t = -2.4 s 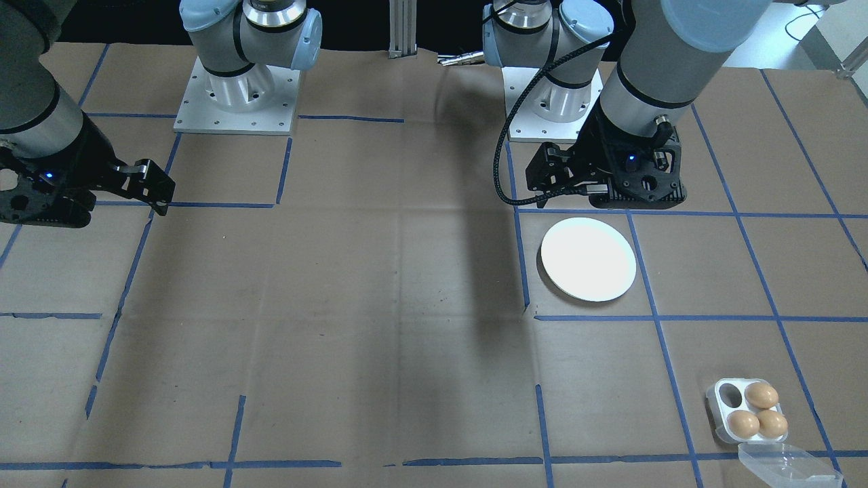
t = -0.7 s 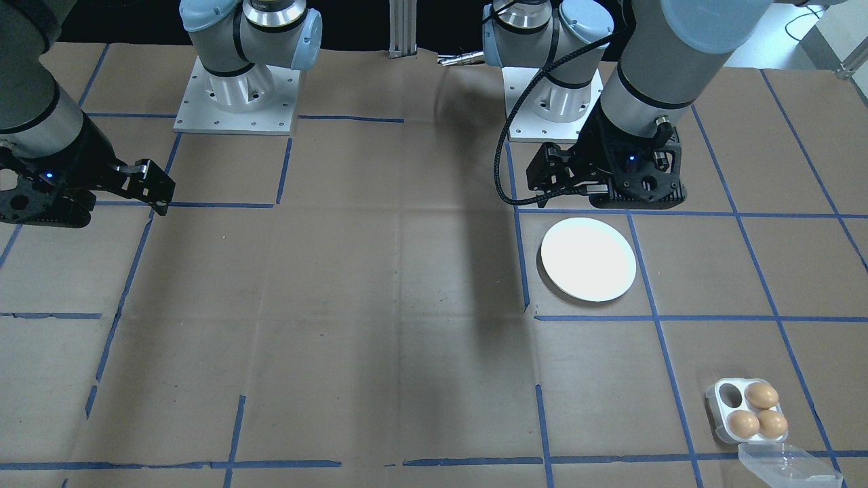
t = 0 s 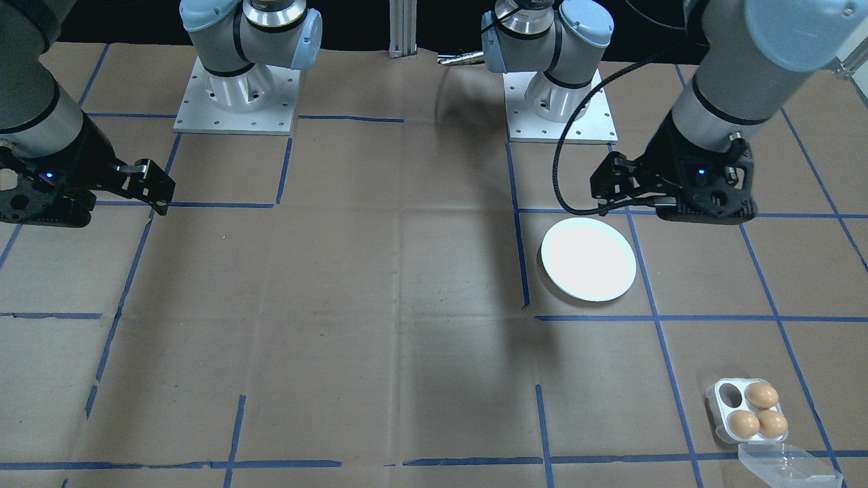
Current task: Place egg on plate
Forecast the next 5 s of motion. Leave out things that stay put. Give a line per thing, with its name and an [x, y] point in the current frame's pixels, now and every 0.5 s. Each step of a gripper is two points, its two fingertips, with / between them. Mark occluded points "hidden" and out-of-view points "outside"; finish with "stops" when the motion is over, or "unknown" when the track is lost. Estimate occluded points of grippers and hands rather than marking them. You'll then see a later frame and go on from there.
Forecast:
robot's left gripper: [673, 215]/[607, 211] [775, 244]/[715, 244] [807, 319]/[754, 318] [798, 368]/[746, 364] [777, 387]/[732, 382] [791, 398]/[745, 393] [788, 400]/[745, 396] [781, 400]/[749, 397] [770, 398]/[758, 397] [765, 397]/[765, 397] [774, 388]/[774, 388]

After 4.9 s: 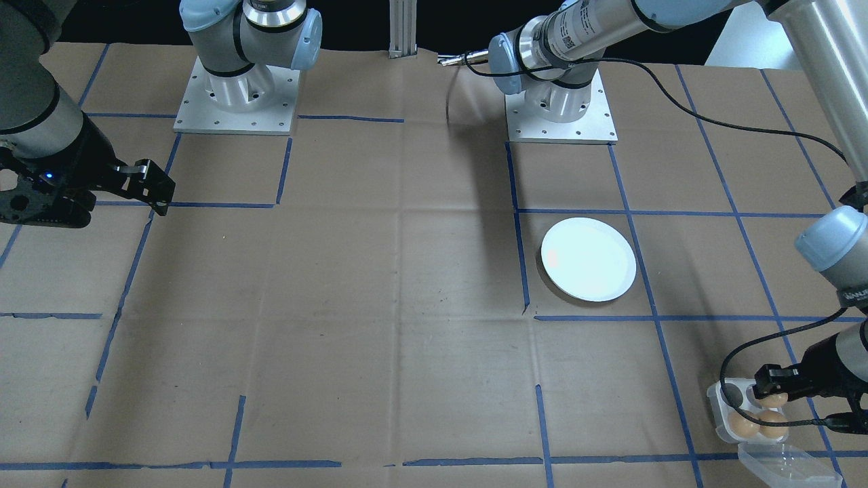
brown egg: [772, 396] [726, 350] [681, 305] [641, 288] [600, 273] [593, 281] stops
robot's left gripper: [771, 395]/[771, 395] [765, 359]/[765, 359] [684, 306]/[684, 307] [619, 261]/[607, 264] [623, 254]/[586, 263] [654, 271]/[614, 278] [738, 318]/[689, 320] [791, 361]/[736, 347] [804, 385]/[752, 351] [818, 429]/[773, 384] [808, 443]/[767, 397]

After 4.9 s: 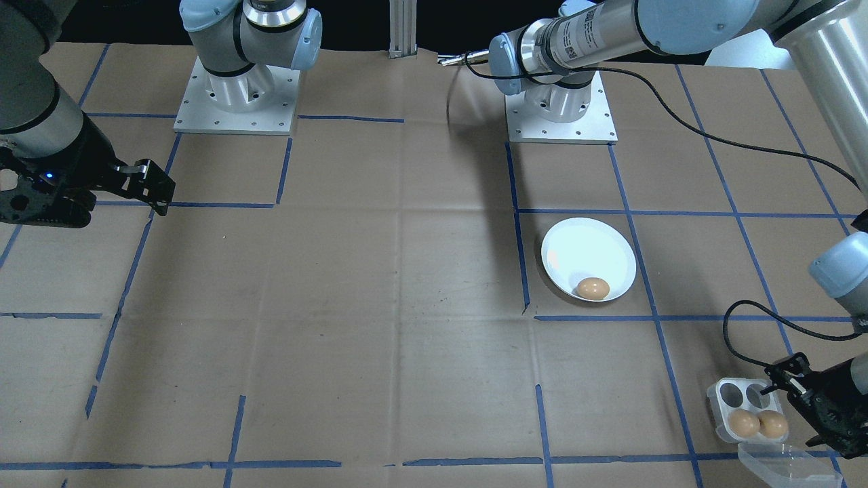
brown egg: [772, 423] [772, 423] [773, 424] [773, 424] [778, 428] [741, 379] [698, 323] [657, 278] [620, 272] [600, 269] [601, 270]
robot's left gripper: [810, 440]/[769, 394] [798, 452]/[759, 405] [789, 449]/[758, 410] [779, 440]/[763, 420] [774, 430]/[774, 430] [790, 418]/[790, 418] [746, 349]/[746, 349] [644, 276]/[640, 273] [631, 267]/[590, 249] [663, 275]/[618, 260] [732, 325]/[680, 316]

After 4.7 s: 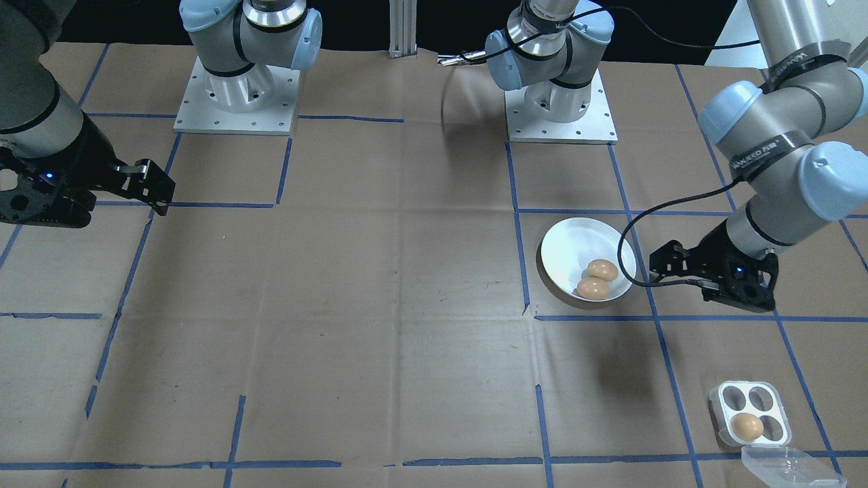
brown egg: [747, 426] [747, 426] [747, 426] [747, 426] [750, 424] [756, 419] [738, 384] [682, 311] [627, 272] [579, 240] [569, 253]
robot's left gripper: [700, 295]/[651, 281] [751, 354]/[700, 353] [780, 417]/[731, 425] [768, 423]/[729, 430] [753, 422]/[737, 425] [750, 422]/[748, 422] [749, 386]/[749, 386] [669, 297]/[669, 297] [596, 239]/[595, 240] [593, 229]/[565, 240] [603, 233]/[569, 246]

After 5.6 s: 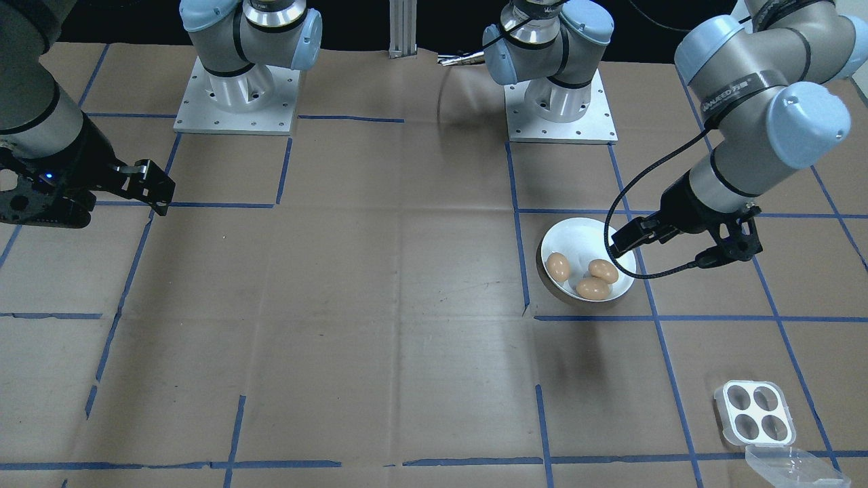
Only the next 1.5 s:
robot's left gripper: [659, 240]/[616, 253] [679, 217]/[621, 224] [640, 197]/[572, 194] [635, 192]/[567, 187]

